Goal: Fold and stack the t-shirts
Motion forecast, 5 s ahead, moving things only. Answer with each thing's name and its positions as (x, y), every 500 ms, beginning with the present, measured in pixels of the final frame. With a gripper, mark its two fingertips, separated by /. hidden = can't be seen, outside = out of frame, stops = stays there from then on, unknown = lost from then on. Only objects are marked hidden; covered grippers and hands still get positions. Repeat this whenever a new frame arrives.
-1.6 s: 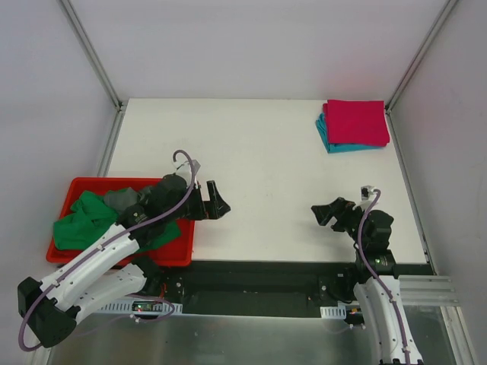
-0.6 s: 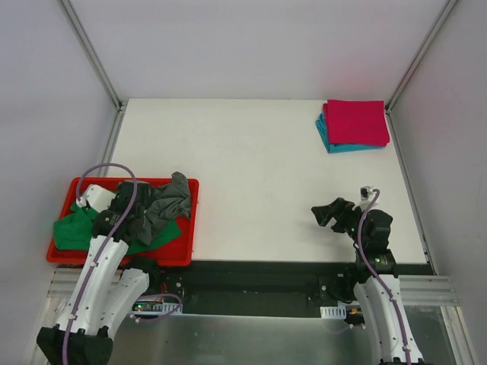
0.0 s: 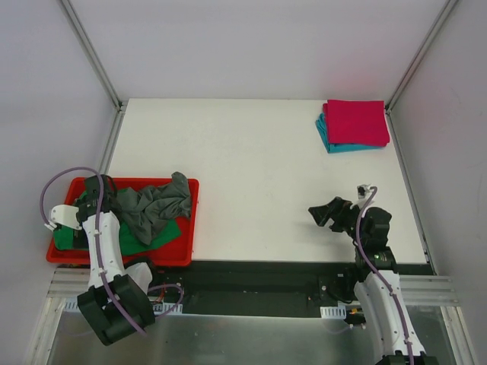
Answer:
green t-shirt: (111, 225) (110, 210) (109, 195) (151, 148) (224, 119) (281, 161) (282, 198) stops
robot's left gripper: (97, 245)/(99, 218) (96, 227)/(96, 226) (92, 187)/(93, 185) (143, 108)/(144, 107) (237, 88)/(238, 88) (246, 132)/(267, 130) (210, 178)/(234, 173) (205, 193)/(228, 188) (201, 194)/(225, 190) stops
robot's right gripper: (310, 208)/(327, 212) (309, 208)/(326, 211) (309, 207)/(326, 210) (309, 206)/(325, 207) (309, 206)/(326, 207) (312, 206)/(330, 209) (298, 216)/(317, 215) (270, 248)/(292, 242) (268, 248)/(286, 245) (271, 251)/(285, 249) (280, 248)/(281, 248)

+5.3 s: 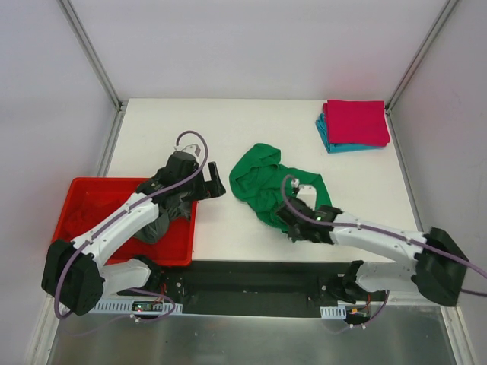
green t-shirt: (280, 190) (303, 191) (310, 193) (310, 193) (310, 193) (304, 187) (293, 176) (290, 185) (288, 179) (290, 163) (299, 154)
robot's left gripper: (201, 194)/(225, 190) (230, 188)/(253, 188) (260, 183)/(281, 186) (266, 181)/(281, 184) (272, 183)/(272, 183) (243, 154)/(244, 154) (180, 127)/(180, 127) (192, 126)/(193, 126) (214, 141)/(215, 140) (198, 133)/(199, 133) (203, 84)/(204, 83)
robot's right gripper: (295, 232)/(295, 232) (350, 208)/(350, 208) (348, 218)/(348, 218) (347, 219)/(347, 219) (346, 219)/(346, 219) (359, 199)/(359, 199) (426, 161)/(426, 161) (391, 142)/(391, 142) (400, 149)/(400, 149) (419, 144)/(419, 144) (422, 109)/(422, 109)

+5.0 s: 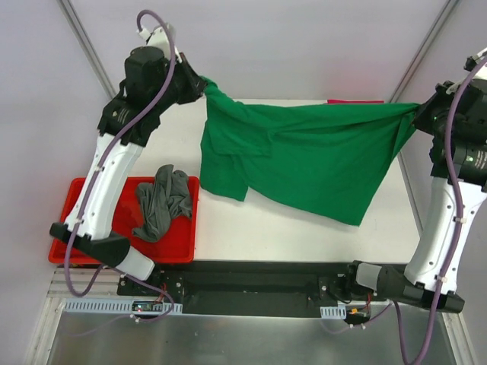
green t-shirt: (300, 154) (289, 174) (288, 196) (291, 198) (291, 198) (291, 198) (291, 198) (291, 197) (290, 193) (275, 158) (289, 183)
robot's left gripper: (204, 82)/(205, 82) (197, 131)/(198, 131) (216, 156)/(217, 156) (219, 172)/(240, 168) (219, 206)/(234, 203) (221, 204)/(232, 202) (231, 201)/(233, 201) (229, 197)/(230, 197) (230, 161)/(231, 161) (173, 85)/(174, 86) (116, 66)/(116, 66)
robot's right gripper: (422, 109)/(422, 109) (415, 153)/(415, 153) (382, 184)/(382, 184) (372, 191)/(372, 191) (371, 189)/(371, 189) (371, 189)/(371, 189) (371, 188)/(371, 188) (370, 188)/(370, 188) (380, 175)/(380, 175) (452, 141)/(452, 141) (476, 149)/(476, 149)

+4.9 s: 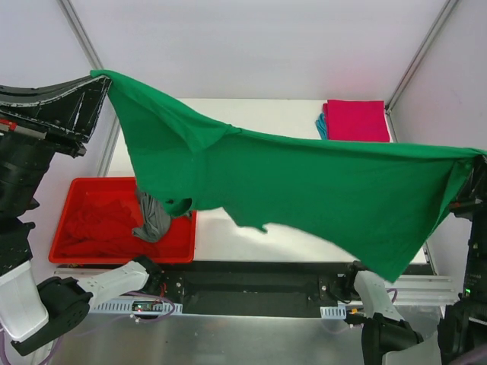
green t-shirt: (291, 181) (275, 195) (273, 204) (275, 206) (276, 203) (279, 199) (282, 194) stops
robot's left gripper: (109, 70)/(110, 71) (211, 61)/(212, 61) (223, 119)/(244, 119) (222, 119)/(245, 115) (227, 171)/(248, 166) (232, 165)/(252, 160) (237, 159)/(257, 154) (234, 195)/(257, 197) (217, 251)/(231, 251) (217, 258)/(229, 259) (226, 252)/(226, 252)
robot's right gripper: (485, 151)/(485, 151) (400, 147)/(400, 147) (358, 152)/(380, 158) (351, 163)/(376, 170) (335, 190)/(358, 198) (345, 178)/(367, 185) (349, 174)/(371, 181) (358, 184)/(382, 196) (353, 196)/(376, 210) (352, 197)/(375, 211) (357, 200)/(380, 215)

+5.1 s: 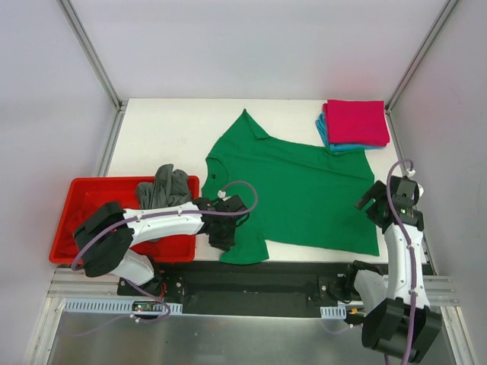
green t-shirt: (284, 193) (284, 193) (284, 193) (284, 193) (284, 192) (283, 193) (282, 194) (283, 189) (283, 181) (281, 174) (281, 171)
robot's left gripper: (228, 249)/(229, 249) (232, 245)/(232, 246) (231, 243)/(232, 243) (230, 240)/(231, 240) (230, 236)/(231, 236) (224, 245)/(224, 245) (221, 250)/(222, 250) (229, 209)/(229, 209) (230, 179)/(231, 179) (228, 164)/(229, 164) (226, 161)/(226, 161)
robot's right gripper: (362, 207)/(383, 225) (371, 232)/(384, 252) (370, 240)/(379, 259) (370, 243)/(377, 257) (374, 242)/(374, 244) (374, 241)/(374, 241) (374, 243)/(374, 243) (369, 232)/(369, 232) (373, 207)/(373, 207) (369, 196)/(369, 196) (370, 186)/(370, 186)

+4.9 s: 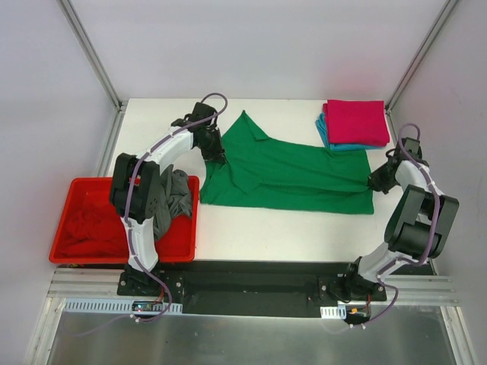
green t-shirt: (281, 171) (281, 171) (281, 171) (281, 171) (281, 171) (288, 192) (284, 208) stops
robot's left gripper: (226, 161)/(226, 161) (215, 159)/(237, 151) (224, 179)/(247, 173) (221, 188)/(243, 181) (219, 190)/(241, 183) (222, 213)/(245, 207) (219, 240)/(244, 236) (236, 226)/(261, 222) (239, 229)/(264, 224) (253, 203)/(277, 198) (245, 183)/(269, 182)
robot's right gripper: (370, 186)/(370, 186) (371, 170)/(382, 182) (339, 181)/(360, 195) (337, 160)/(356, 172) (331, 181)/(352, 193) (344, 202)/(362, 220) (353, 210)/(371, 228) (323, 211)/(343, 222) stops

